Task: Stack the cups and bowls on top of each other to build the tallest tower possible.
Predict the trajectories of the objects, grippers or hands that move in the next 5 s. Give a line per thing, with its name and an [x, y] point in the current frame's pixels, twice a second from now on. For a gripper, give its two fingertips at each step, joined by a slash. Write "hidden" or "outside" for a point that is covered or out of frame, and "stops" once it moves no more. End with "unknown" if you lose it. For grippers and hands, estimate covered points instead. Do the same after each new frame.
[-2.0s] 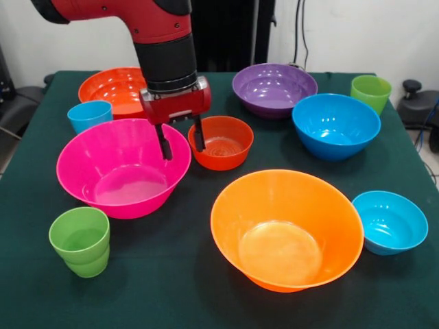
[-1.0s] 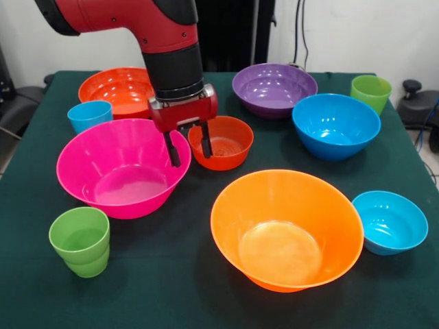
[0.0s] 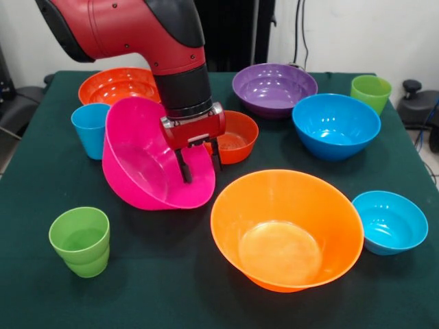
large pink bowl: [157, 156] [156, 154] [156, 155] [150, 158] [147, 160] [130, 169] [109, 165] [112, 160] [125, 127] [114, 27] [147, 8]
green ridged cup: [81, 241] [81, 241] [81, 241] [81, 241] [81, 241] [81, 241] [76, 244] [76, 246] [80, 250] [91, 249] [92, 249]
gripper: [217, 172]/[195, 179] [217, 172]/[195, 179] [217, 172]/[197, 179] [215, 175]/[200, 179] [215, 176]/[202, 180] [202, 169]/[195, 171] [164, 135]/[163, 135] [162, 130]/[162, 130] [153, 63]/[153, 63] outside outside

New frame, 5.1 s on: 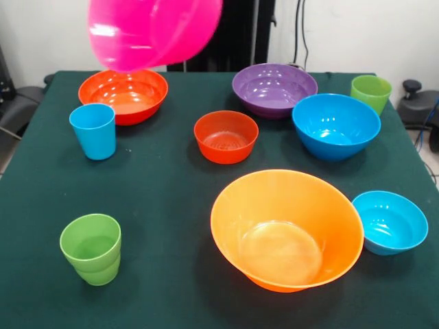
large pink bowl: [155, 5] [195, 19] [189, 23] [188, 39] [192, 60] [185, 61] [193, 68] [203, 92] [207, 107] [202, 112] [202, 112]
gripper: outside outside outside outside outside outside [226, 8]/[226, 8] [238, 36]/[238, 36] [240, 53]/[240, 53] [236, 60]/[236, 60] [239, 61]/[239, 61]

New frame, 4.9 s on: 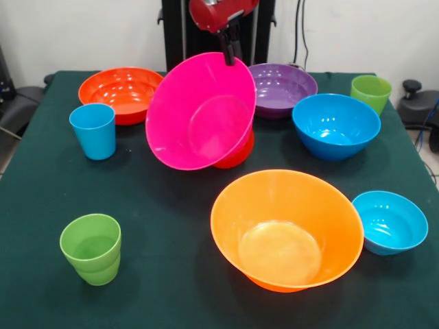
large pink bowl: [201, 112] [213, 113] [207, 119] [173, 140] [170, 143] stops
gripper: [239, 61]/[239, 61] [253, 55]/[236, 65] [244, 50]/[226, 60] outside/[202, 2] outside outside [238, 19]/[218, 27] [250, 69]/[232, 80] [274, 79]/[259, 92] [242, 75]/[224, 85] [202, 63]/[183, 68]

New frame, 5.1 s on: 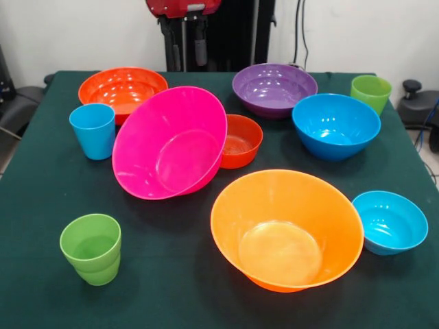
large pink bowl: [170, 143] [170, 143] [170, 143] [170, 143] [167, 141] [161, 136] stops
gripper: [202, 63]/[183, 68] [203, 70]/[188, 73] [197, 77]/[184, 80] [188, 84]/[174, 88] [197, 94]/[183, 100] [201, 97]/[187, 102] [198, 88]/[182, 93] [195, 82]/[178, 86] [203, 80]/[186, 84] [215, 81]/[200, 85] [216, 91]/[205, 95]

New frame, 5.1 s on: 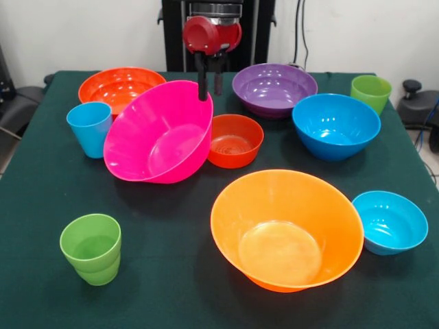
large pink bowl: [160, 134] [161, 135] [166, 142] [175, 147] [171, 143] [153, 126] [133, 103] [142, 92] [169, 91] [179, 90] [181, 87]
gripper: [218, 93]/[207, 97] [214, 98]/[202, 102] [205, 102]/[205, 102] [206, 103]/[206, 103] [208, 100]/[208, 100] [200, 82]/[200, 82] [190, 53]/[190, 53] [202, 43]/[202, 43] [230, 44]/[230, 44] stops

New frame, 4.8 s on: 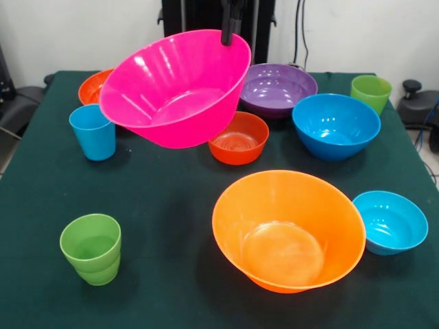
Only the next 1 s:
large pink bowl: [178, 89] [185, 84] [202, 86]
gripper: [233, 44]/[233, 44] [236, 42]/[236, 42] [247, 45]/[247, 45]

